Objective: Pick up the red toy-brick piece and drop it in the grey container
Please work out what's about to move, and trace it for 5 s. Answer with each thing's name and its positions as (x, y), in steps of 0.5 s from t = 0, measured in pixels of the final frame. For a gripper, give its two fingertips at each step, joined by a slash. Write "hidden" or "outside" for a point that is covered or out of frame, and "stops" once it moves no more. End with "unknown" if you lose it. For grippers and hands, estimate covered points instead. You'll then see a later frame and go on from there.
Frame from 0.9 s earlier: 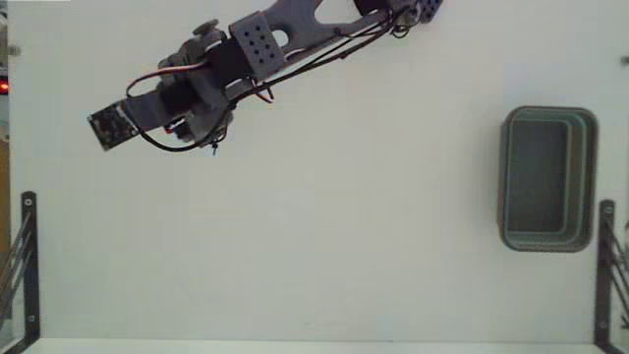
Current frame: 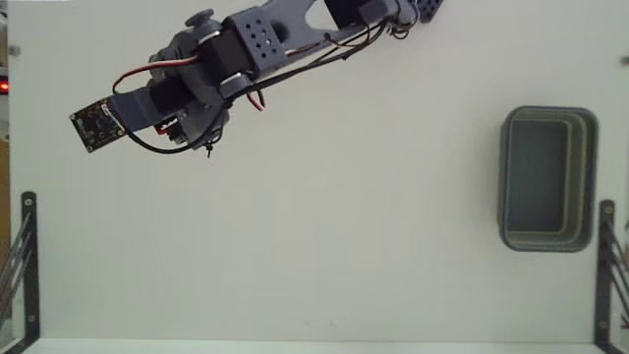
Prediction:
red toy-brick piece: (176, 110) (176, 110) (176, 110) (182, 122) (194, 144) (218, 164) (263, 198) (338, 225) (430, 233) (505, 214) (545, 197)
gripper: (161, 126)/(187, 116) (161, 126)/(187, 116) (161, 126)/(187, 116) (164, 131)/(190, 120) (191, 169)/(215, 154) (198, 177)/(221, 161) (253, 217)/(271, 196) (348, 259)/(356, 233) (451, 263)/(449, 235) (541, 231)/(528, 206) (584, 203)/(567, 180)

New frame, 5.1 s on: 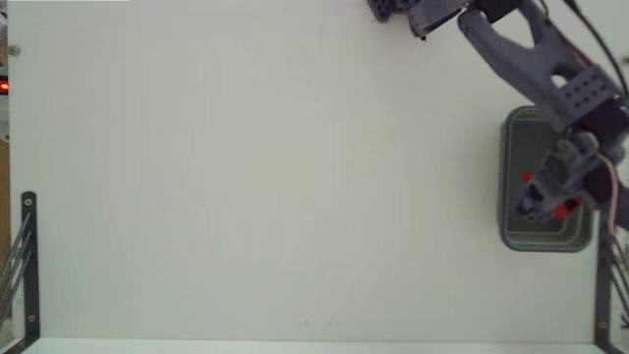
red toy-brick piece: (551, 194) (555, 193) (549, 197) (538, 205) (528, 213) stops
gripper: (588, 201)/(571, 178) (590, 200)/(573, 178) (595, 196)/(534, 121) (595, 196)/(534, 121) (593, 195)/(532, 120) (574, 194)/(519, 116) (531, 194)/(490, 110) (489, 182)/(463, 97) (453, 166)/(442, 82) (432, 153)/(430, 72) unknown

